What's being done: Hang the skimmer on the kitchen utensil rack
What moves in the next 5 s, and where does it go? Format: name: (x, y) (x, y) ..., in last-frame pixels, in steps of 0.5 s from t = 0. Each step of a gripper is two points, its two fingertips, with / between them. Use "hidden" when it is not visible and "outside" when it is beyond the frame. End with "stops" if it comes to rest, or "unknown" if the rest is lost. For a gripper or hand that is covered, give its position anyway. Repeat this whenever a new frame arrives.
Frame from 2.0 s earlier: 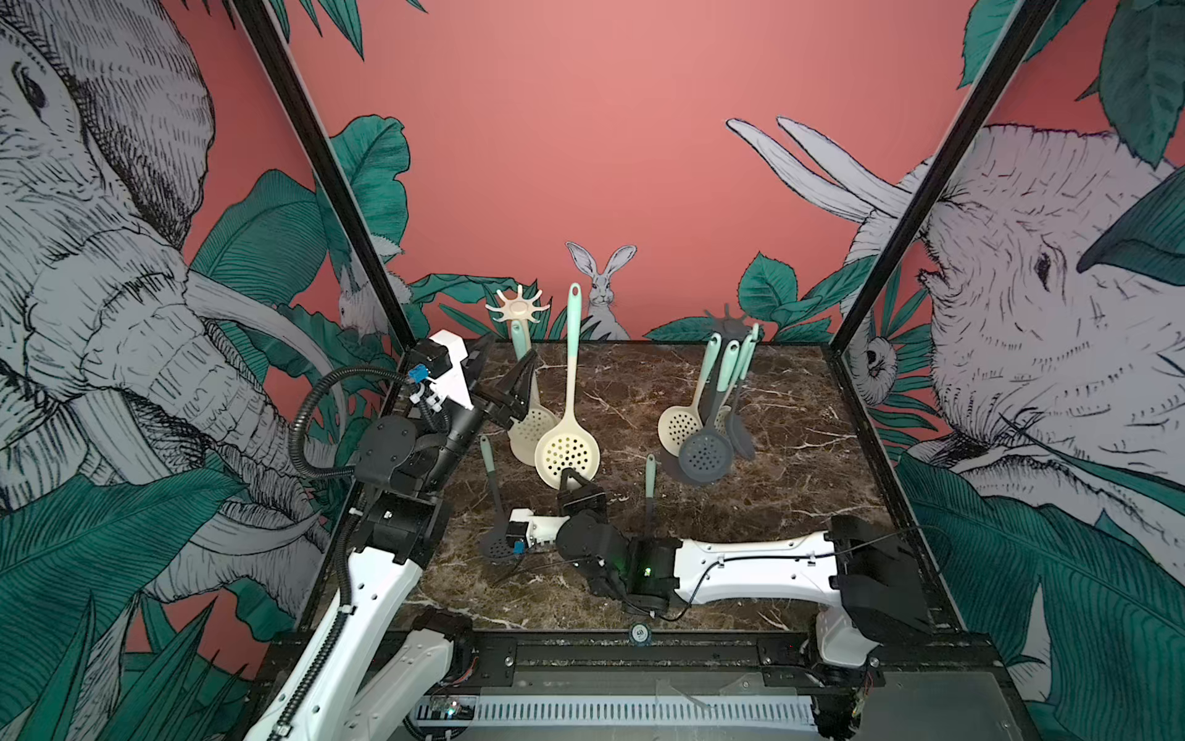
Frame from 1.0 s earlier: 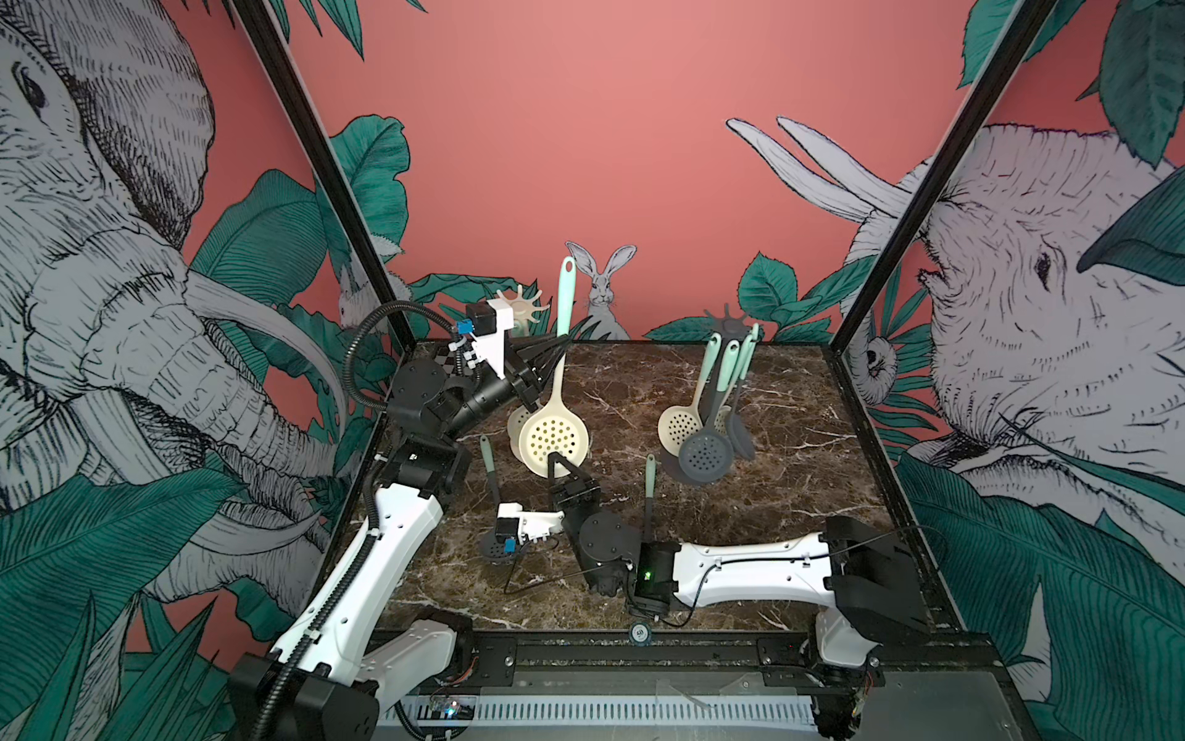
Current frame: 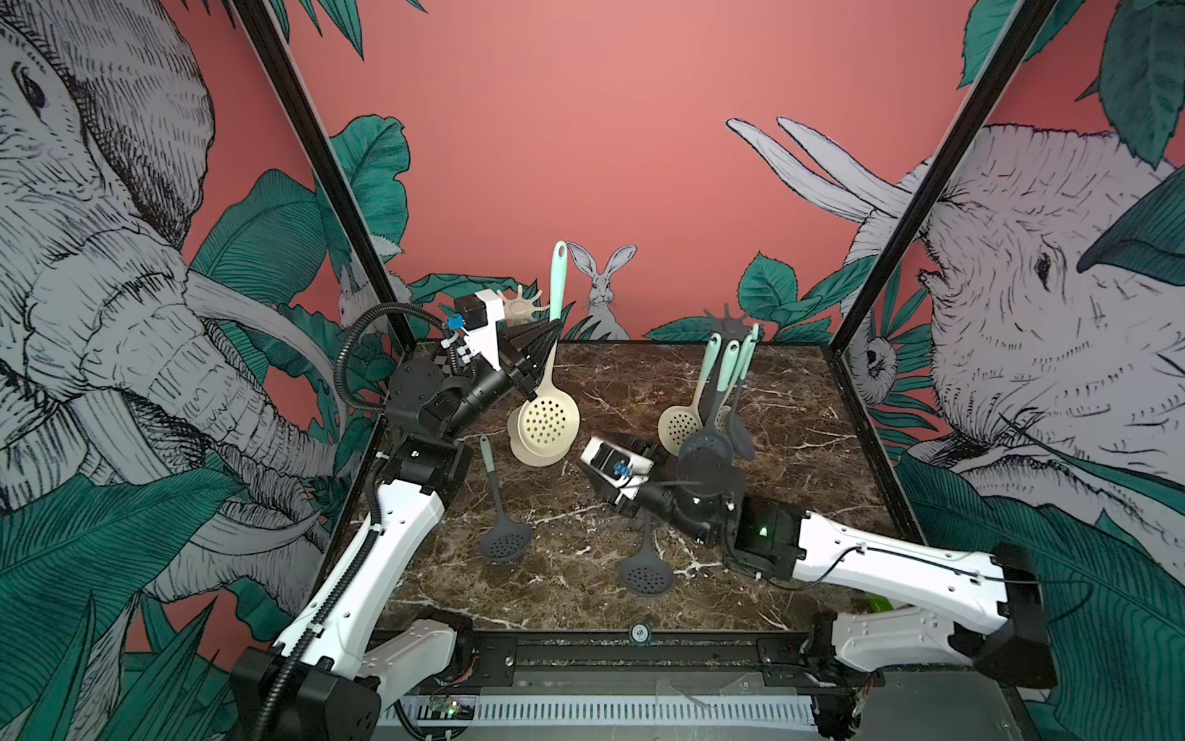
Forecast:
cream skimmer with mint handle: (550, 367) (557, 371) (564, 374) (561, 378) (565, 385) (561, 419) stops
robot's left gripper: (559, 318)/(562, 321) (564, 326)/(567, 328) (570, 331)/(572, 333) (572, 332)/(574, 334) (519, 328)/(543, 351) (494, 340)/(524, 359) (497, 339)/(527, 357) (528, 348)/(550, 362) (536, 360)/(552, 368) (543, 363)/(556, 369) (556, 364)/(561, 368)
robot's right gripper: (579, 459)/(596, 432) (571, 392)/(585, 375) (556, 379)/(562, 371) (555, 370)/(555, 369) (558, 381)/(558, 381) (553, 415)/(553, 415) stops

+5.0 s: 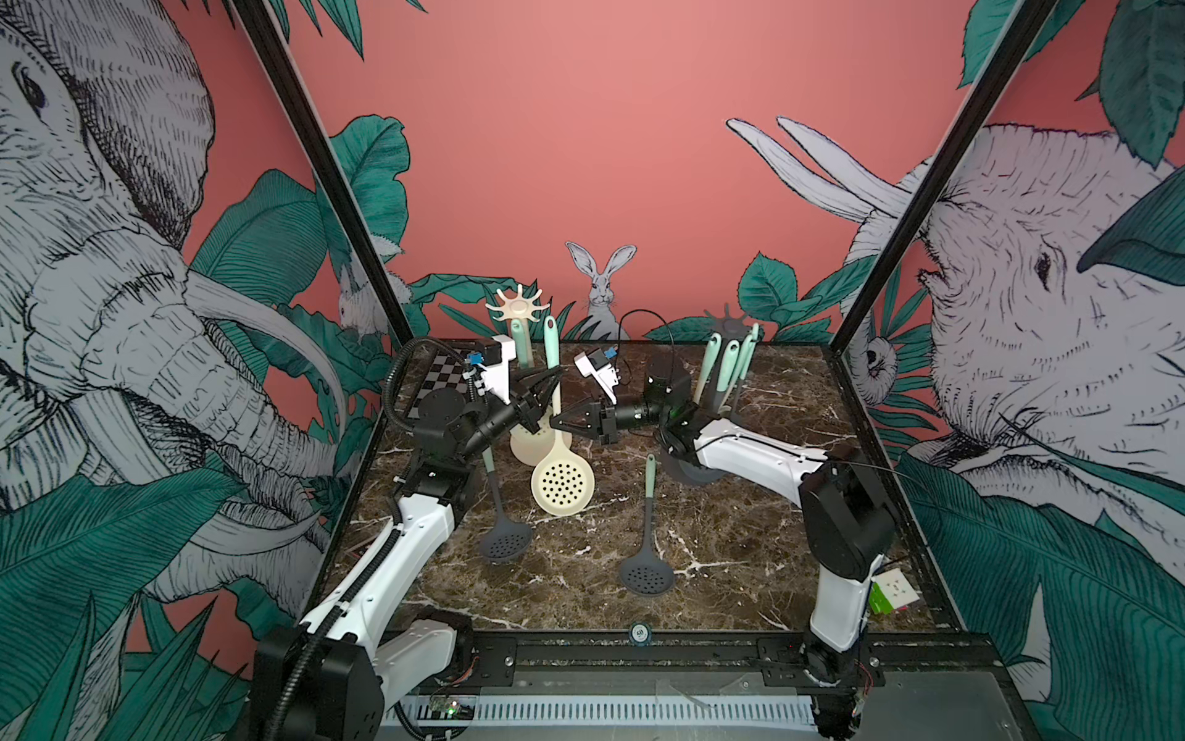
cream skimmer with mint handle: (557, 426) (550, 416) (547, 404) (549, 398) (554, 400) (569, 402) (577, 405) (573, 408) (568, 409) (546, 399) (542, 396)
robot's left gripper: (556, 364)/(561, 368) (552, 363)/(555, 364) (540, 349)/(543, 350) (542, 342)/(545, 343) (541, 344)/(544, 344) (529, 342)/(544, 346) (506, 340)/(524, 347) (490, 346)/(510, 351) stops
robot's right gripper: (552, 424)/(552, 423) (558, 419)/(561, 412) (563, 407)/(575, 394) (544, 399)/(559, 386) (541, 388)/(543, 386) (561, 397)/(563, 395) (566, 400)/(567, 398) (561, 402)/(562, 400) (555, 405)/(556, 403) (556, 412)/(563, 402) (579, 465)/(587, 454)

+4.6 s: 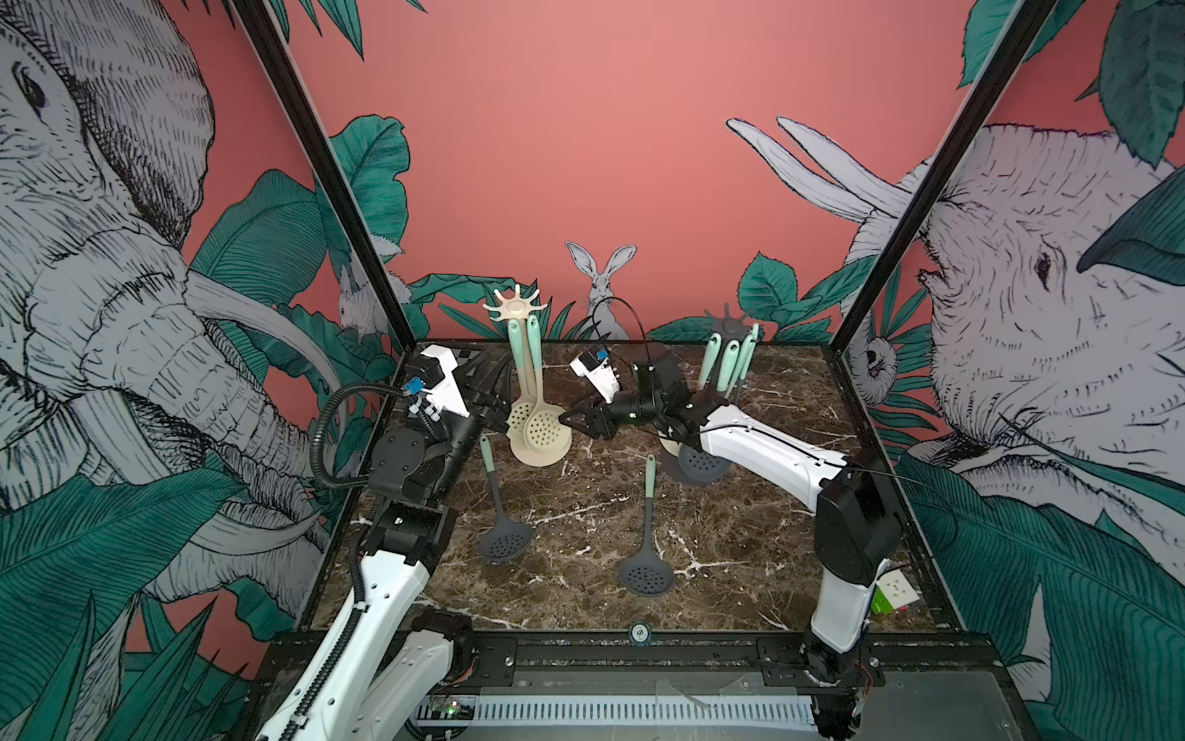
robot's left gripper: (490, 349)/(510, 353) (485, 352)/(504, 353) (473, 353)/(495, 351) (462, 358)/(487, 353) (459, 359)/(485, 354) stops
robot's right gripper: (560, 420)/(569, 409) (571, 486)/(579, 472) (516, 525)/(519, 500) (513, 550)/(512, 526) (515, 556)/(513, 538) (515, 559)/(513, 541) (510, 556)/(509, 538) (509, 560)/(508, 540) (509, 566)/(507, 549) (510, 561)/(510, 555) (509, 559)/(509, 559)

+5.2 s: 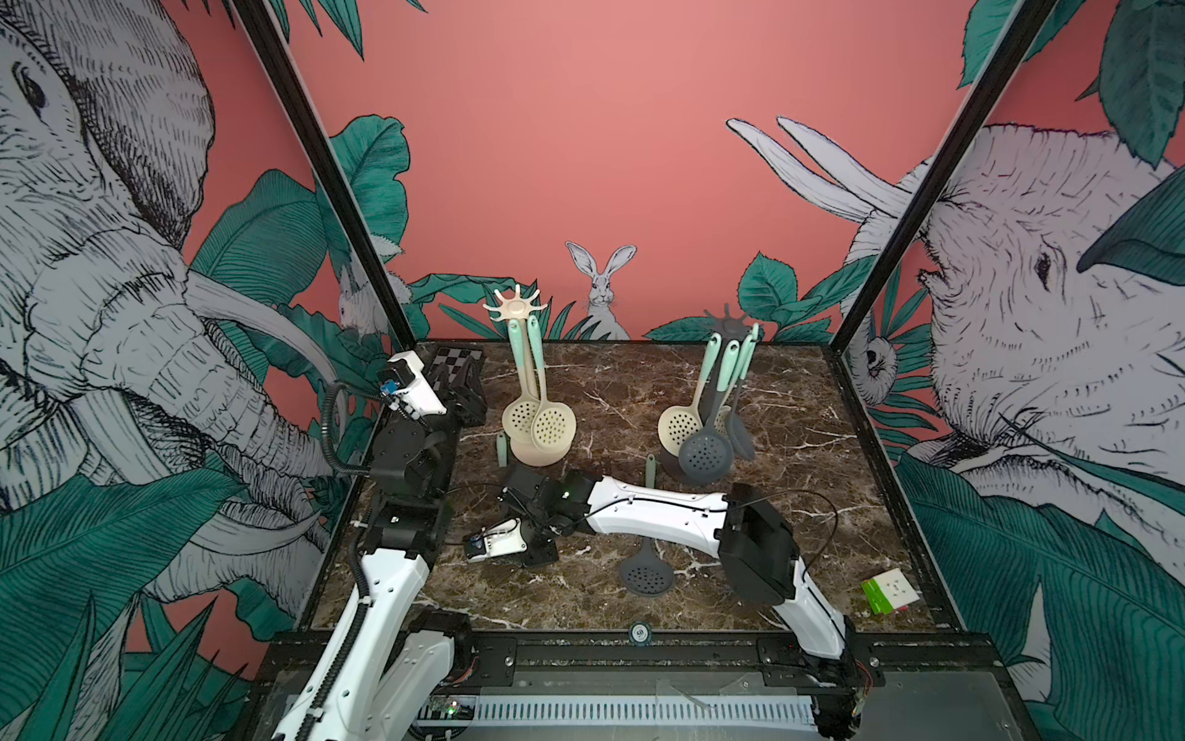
dark grey skimmer with mint handle: (502, 506) (470, 472) (469, 429) (473, 401) (480, 392) (476, 389) (478, 389) (487, 388) stops
robot's left gripper: (446, 362)/(472, 356) (444, 370)/(470, 364) (442, 360)/(469, 355) (462, 364)/(489, 364) (473, 357)/(492, 359) (487, 352)/(490, 353) (482, 352)/(484, 352) (495, 352)/(497, 353) (497, 345)/(499, 346) stops
robot's right gripper: (510, 556)/(510, 556) (489, 543)/(489, 543) (491, 509)/(491, 509) (496, 486)/(496, 486) (496, 482)/(496, 481) (494, 480)/(494, 480) (510, 483)/(517, 443) (519, 380)/(526, 362) (507, 389)/(510, 376) (491, 398)/(493, 385) (484, 398)/(485, 389)

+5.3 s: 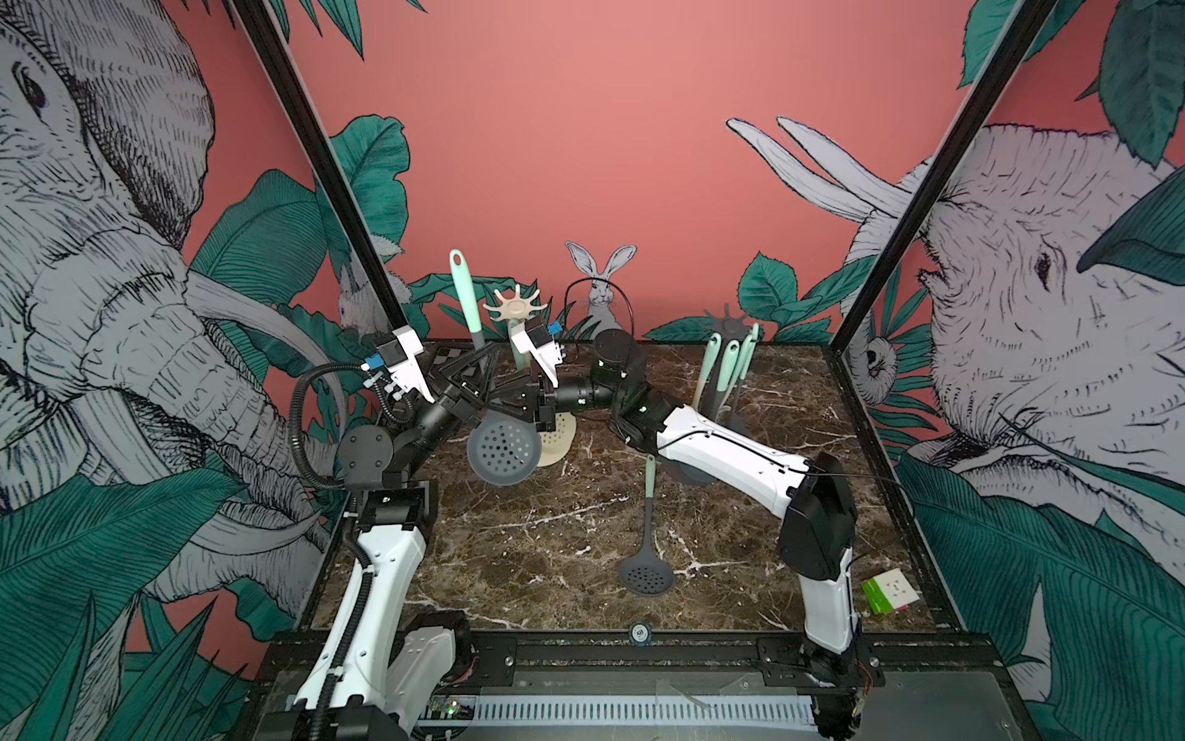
dark grey skimmer with mint handle: (485, 382) (502, 397) (507, 422) (512, 416) (513, 415) (511, 417) (511, 419) (509, 421) (508, 419) (506, 416) (504, 406)
robot's left gripper: (497, 344)/(498, 345) (437, 357)/(469, 363) (423, 366)/(456, 365) (424, 366)/(457, 364) (426, 366)/(459, 365) stops
robot's right gripper: (482, 399)/(482, 398) (498, 413)/(498, 412) (507, 435)/(507, 434) (510, 430)/(511, 430) (510, 430)/(510, 430) (509, 432)/(509, 431) (508, 430)/(508, 430) (508, 435)/(508, 434) (505, 436)/(506, 435) (502, 439)/(509, 433) (515, 464)/(531, 448)

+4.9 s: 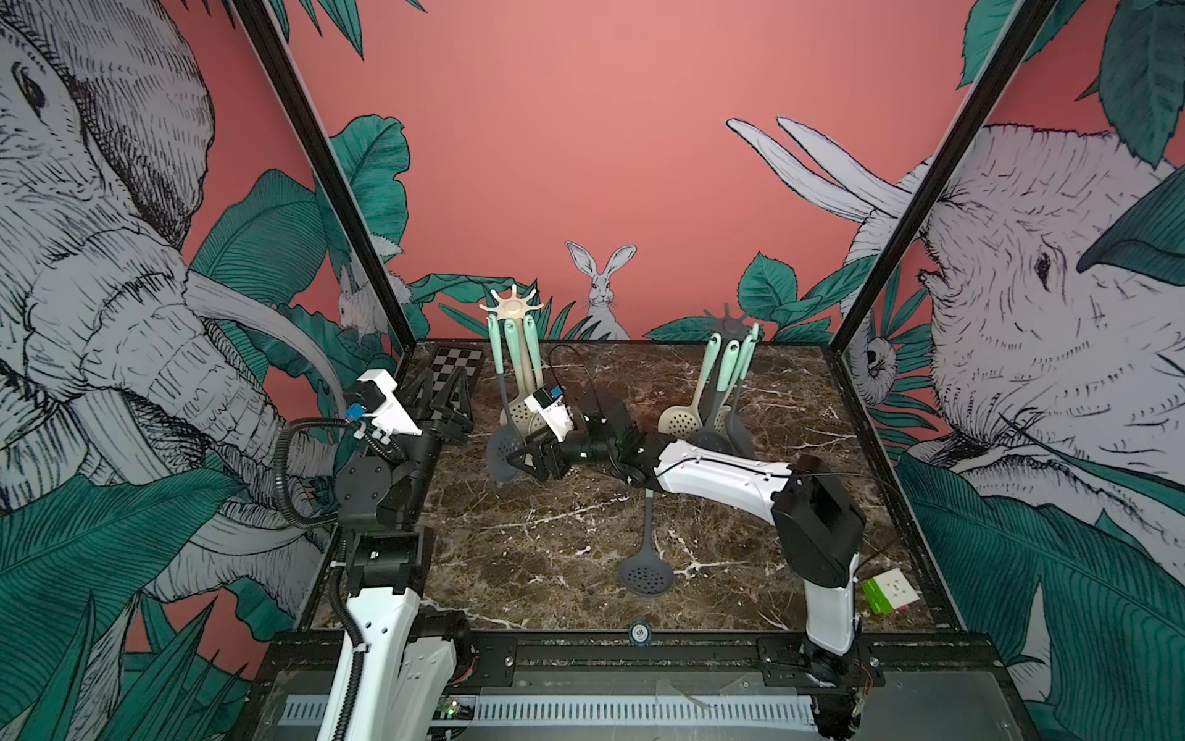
dark grey skimmer with mint handle: (648, 534) (648, 534) (648, 534) (648, 534) (648, 534) (647, 530) (635, 473) (610, 398) (583, 379) (567, 375) (562, 377)
robot's left gripper: (432, 367)/(463, 366) (440, 362)/(469, 360) (446, 357)/(474, 356) (447, 356)/(475, 355) (447, 357)/(474, 357) (447, 358)/(475, 358) (446, 360)/(474, 360) (458, 338)/(483, 342) (511, 310)/(529, 326) (548, 316)/(563, 330) (564, 322)/(568, 325)
robot's right gripper: (509, 459)/(524, 444) (556, 465)/(574, 444) (621, 552)/(637, 525) (634, 590)/(644, 557) (642, 598)/(649, 569) (645, 589)/(646, 584) (628, 540)/(628, 540) (612, 469)/(612, 469) (585, 458)/(585, 458) (572, 451)/(572, 451) (569, 455)/(569, 455)

